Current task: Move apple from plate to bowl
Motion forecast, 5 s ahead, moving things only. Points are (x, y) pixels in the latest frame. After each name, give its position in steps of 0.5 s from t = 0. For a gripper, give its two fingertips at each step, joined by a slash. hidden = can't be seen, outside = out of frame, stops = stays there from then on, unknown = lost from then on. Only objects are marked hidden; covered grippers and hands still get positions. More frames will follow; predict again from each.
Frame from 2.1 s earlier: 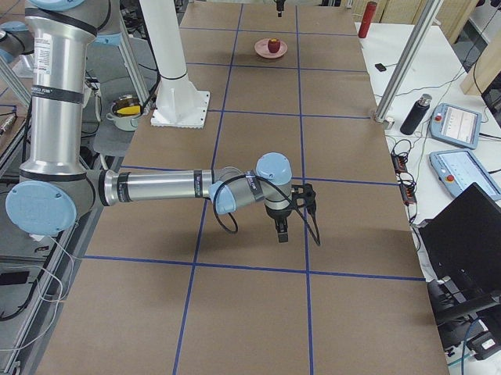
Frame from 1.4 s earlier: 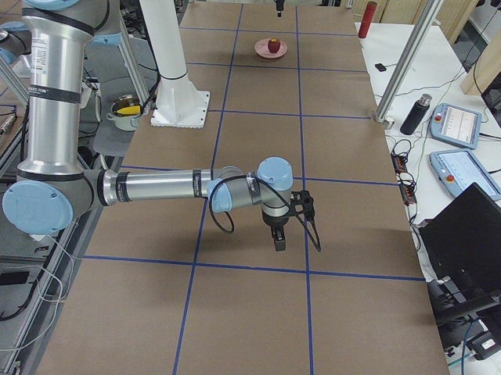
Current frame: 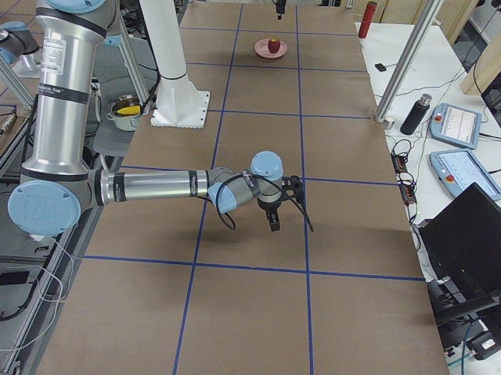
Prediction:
pink bowl: hidden hidden (233, 191) (233, 191) (232, 191) (232, 189) (238, 178) (256, 152) (271, 125) (285, 99) (286, 100)
robot's left gripper: (282, 13)/(279, 18) (279, 22)/(276, 27) (281, 20)/(277, 25) (284, 19)/(279, 23) (282, 19)/(278, 23) (282, 20)/(278, 24) (278, 24)/(275, 27) (276, 31)/(272, 38) (274, 36)/(270, 42) (273, 41)/(270, 47) (274, 44)/(271, 50)
robot's right gripper: (268, 205)/(274, 227) (258, 192)/(262, 214) (251, 184)/(254, 205) (244, 180)/(247, 201) (236, 185)/(240, 204) (234, 190)/(236, 200) (238, 187)/(238, 188) (259, 157)/(259, 158) (277, 117)/(277, 117) (284, 106)/(284, 106) (286, 105)/(286, 106)

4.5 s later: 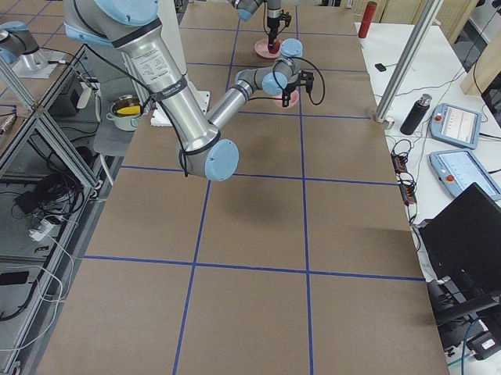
robot's left gripper: (273, 41)/(270, 48) (274, 44)/(272, 50) (282, 51)/(282, 58) (284, 65)/(285, 71) (285, 79)/(286, 86) (282, 90)/(283, 98) (279, 97)/(280, 106) (278, 98)/(278, 107) (279, 94)/(279, 104) (280, 66)/(279, 74) (286, 24)/(281, 32)
robot's right gripper: (284, 105)/(284, 106) (286, 105)/(286, 106) (283, 110)/(283, 110) (280, 110)/(280, 116) (280, 110)/(279, 126) (277, 131)/(275, 148) (275, 138)/(274, 156) (275, 140)/(274, 157) (276, 140)/(275, 157) (282, 152)/(282, 171) (284, 178)/(287, 199)

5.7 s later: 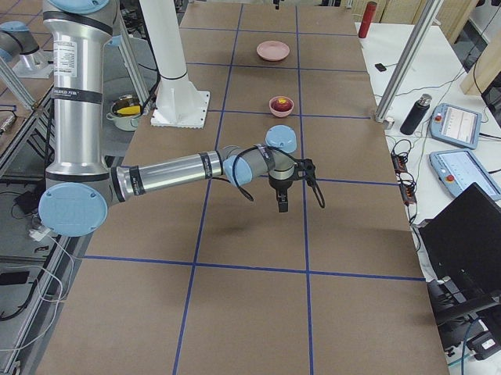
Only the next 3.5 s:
robot's right gripper: (279, 188)/(282, 209) (274, 201)/(278, 223) (277, 197)/(281, 220) (280, 196)/(283, 220) (280, 198)/(284, 221) (280, 199)/(284, 222) (281, 198)/(285, 221) (282, 201)/(287, 225)

